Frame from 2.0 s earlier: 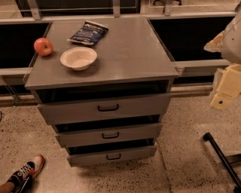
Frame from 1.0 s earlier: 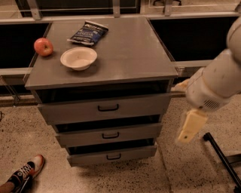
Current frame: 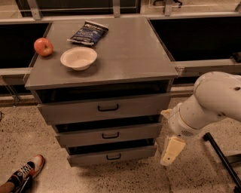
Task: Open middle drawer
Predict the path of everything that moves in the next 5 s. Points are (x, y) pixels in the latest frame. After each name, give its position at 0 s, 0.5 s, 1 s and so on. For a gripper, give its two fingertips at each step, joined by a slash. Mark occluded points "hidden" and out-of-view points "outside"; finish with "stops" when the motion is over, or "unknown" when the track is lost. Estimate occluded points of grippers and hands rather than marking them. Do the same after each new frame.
grey drawer with black handle: (108, 121) (108, 121) (108, 121) (108, 121) (108, 121) (108, 121) (108, 121) (108, 121) (108, 124) (109, 127) (109, 129)
robot gripper: (161, 113)/(163, 164) (158, 123)/(159, 170) (155, 122)/(155, 167) (147, 123)/(145, 164) (143, 124)/(140, 162) (141, 125)/(138, 160) (136, 123)/(135, 157) (132, 122)/(132, 148) (131, 126)/(132, 144) (131, 130)/(132, 143) (131, 133)/(132, 145)

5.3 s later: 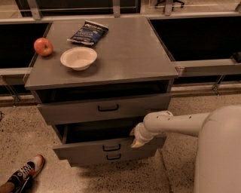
grey drawer with black handle: (109, 130) (109, 129) (109, 130) (109, 137) (110, 141) (110, 141) (110, 141) (110, 144) (111, 155) stops
robot gripper: (130, 134)/(132, 147) (130, 129)/(133, 154) (130, 135)/(132, 154) (130, 142)/(133, 156) (130, 140)/(136, 162) (130, 135)/(139, 167) (132, 139)/(140, 174) (133, 151)/(138, 175) (135, 167)/(138, 177) (137, 172)/(139, 181) (137, 170)/(139, 179)

